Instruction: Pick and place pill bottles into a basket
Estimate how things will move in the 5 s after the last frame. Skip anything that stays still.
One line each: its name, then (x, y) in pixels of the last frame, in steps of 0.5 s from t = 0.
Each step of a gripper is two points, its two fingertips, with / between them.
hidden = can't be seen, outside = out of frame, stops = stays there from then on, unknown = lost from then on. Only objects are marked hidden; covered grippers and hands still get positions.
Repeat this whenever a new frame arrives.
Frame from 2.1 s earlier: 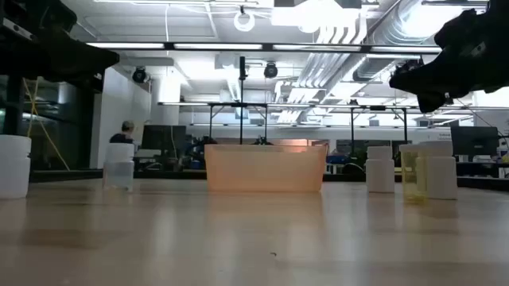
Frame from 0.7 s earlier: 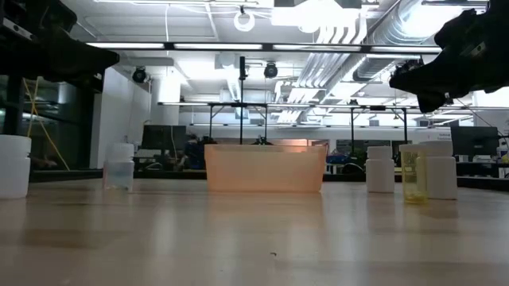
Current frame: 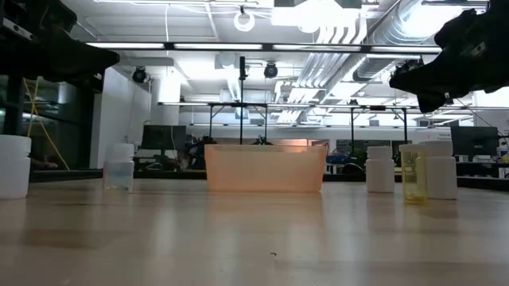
small white pill bottle: (380, 169) (380, 169) (380, 169) (380, 169) (380, 169) (380, 169) (374, 162) (358, 145) (343, 127) (321, 107) (296, 111)
robot's left gripper: (118, 59)/(114, 56) (118, 59)/(114, 56) (118, 59)/(114, 56) (118, 59)/(114, 56) (120, 60)/(116, 57) (121, 60)/(118, 57) (123, 62)/(120, 59) stops
robot's right gripper: (391, 83)/(391, 83) (391, 83)/(391, 83) (391, 83)/(391, 83) (388, 84)/(388, 84) (376, 68)/(371, 76) (367, 99)/(359, 104) (373, 138)/(366, 142) (376, 159)/(367, 159) (365, 150)/(360, 150) (326, 78)/(322, 79) (290, 107)/(284, 108)

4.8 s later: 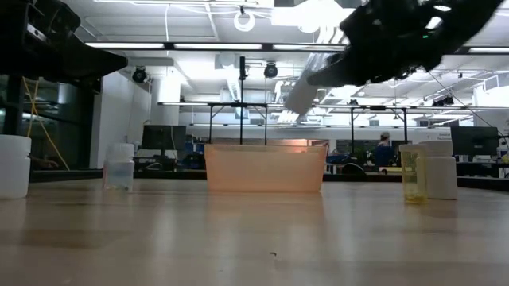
small white pill bottle: (302, 92) (287, 139) (286, 165) hidden hidden hidden hidden hidden hidden hidden hidden
large white pill bottle: (437, 170) (437, 170) (437, 170) (437, 170) (437, 170) (437, 170) (437, 170) (437, 170) (433, 170) (385, 148) (325, 120)
robot's right gripper: (305, 82)/(300, 83) (286, 126)/(280, 128) (284, 152)/(278, 152) (289, 120)/(279, 125) (370, 119)/(352, 136) (427, 125)/(401, 138) (447, 149)/(415, 157) (449, 151)/(419, 159) (438, 153)/(422, 157) (412, 132)/(395, 136) (322, 84)/(313, 86)

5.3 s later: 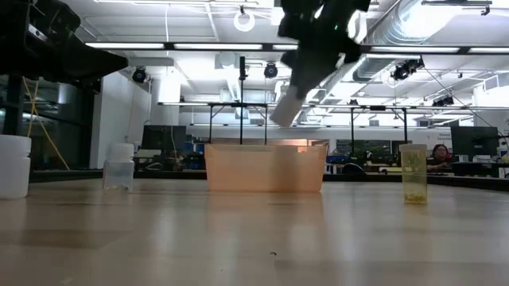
large white pill bottle: (289, 103) (290, 141) (294, 151) hidden hidden hidden hidden hidden hidden hidden hidden
yellow translucent pill bottle: (414, 174) (414, 174) (414, 174) (414, 174) (414, 174) (414, 174) (414, 174) (414, 174) (414, 174) (414, 174) (372, 147)
robot's right gripper: (297, 98)/(290, 99) (295, 134)/(289, 133) (304, 139)/(296, 139) (304, 140)/(296, 139) (317, 95)/(309, 104) (364, 86)/(351, 94) (402, 102)/(371, 113) (421, 146)/(386, 151) (426, 173)/(392, 173) (418, 173)/(400, 173) (373, 129)/(358, 131)

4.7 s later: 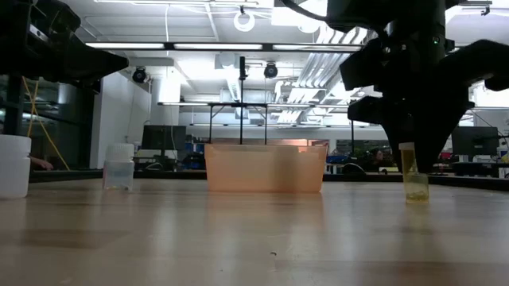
yellow translucent pill bottle: (414, 173) (343, 129) (301, 114) (303, 142) hidden hidden hidden hidden hidden hidden hidden
robot's left gripper: (127, 64)/(125, 61) (127, 64)/(125, 61) (127, 64)/(125, 61) (127, 64)/(125, 61) (127, 64)/(125, 61) (127, 64)/(125, 61) (127, 64)/(125, 61) (127, 64)/(125, 61) (127, 64)/(125, 61) (131, 54)/(129, 51) (132, 56)/(131, 53)
robot's right gripper: (418, 171)/(404, 172) (327, 105)/(317, 107) (302, 119)/(295, 121) (299, 145)/(293, 146) (301, 146)/(292, 149) (300, 88)/(290, 94) (326, 71)/(321, 75) (370, 74)/(367, 77) (377, 88)/(375, 91) (377, 88)/(375, 90) (378, 93)/(376, 95)

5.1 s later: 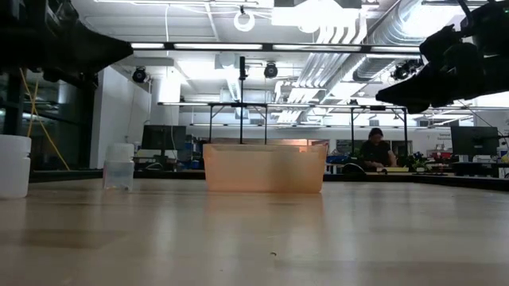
clear pill bottle with white cap: (118, 168) (118, 168) (117, 167) (113, 167) (107, 177) (117, 180) (122, 181) (119, 181) (108, 181) (96, 181) (90, 180)
robot's left gripper: (131, 51)/(129, 45) (142, 56)/(123, 33) (153, 101)/(132, 83) (133, 145)/(119, 136) (133, 146)/(119, 138) (140, 142)/(127, 132) (128, 148)/(151, 120) (128, 164)/(163, 148) (132, 161)/(171, 151) (102, 151)/(133, 146) (102, 151)/(127, 146)
robot's right gripper: (378, 94)/(376, 96) (377, 96)/(375, 98) (376, 99)/(375, 101) (378, 104)/(376, 106) (378, 105)/(376, 107) (378, 105)/(376, 107) (378, 105)/(376, 107) (379, 109)/(378, 111) (382, 119)/(380, 120) stops

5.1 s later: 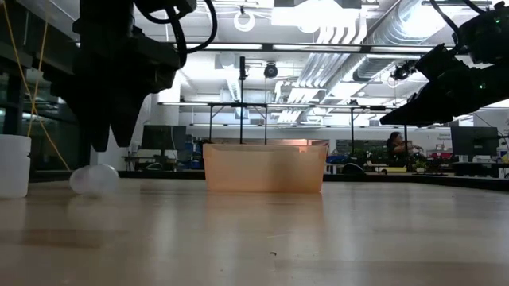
clear pill bottle with white cap: (95, 180) (98, 181) (96, 181) (95, 181) (95, 181) (136, 159) (188, 132) (240, 105) (241, 116) (234, 128) (225, 156)
robot's left gripper: (102, 151)/(127, 146) (123, 146)/(122, 145) (101, 175)/(117, 174) (94, 189)/(111, 191) (94, 195)/(103, 199) (124, 182)/(128, 184) (234, 107)/(242, 106) (262, 105)/(268, 100) (248, 120)/(253, 113) (244, 134)/(247, 126) (242, 138)/(246, 128)

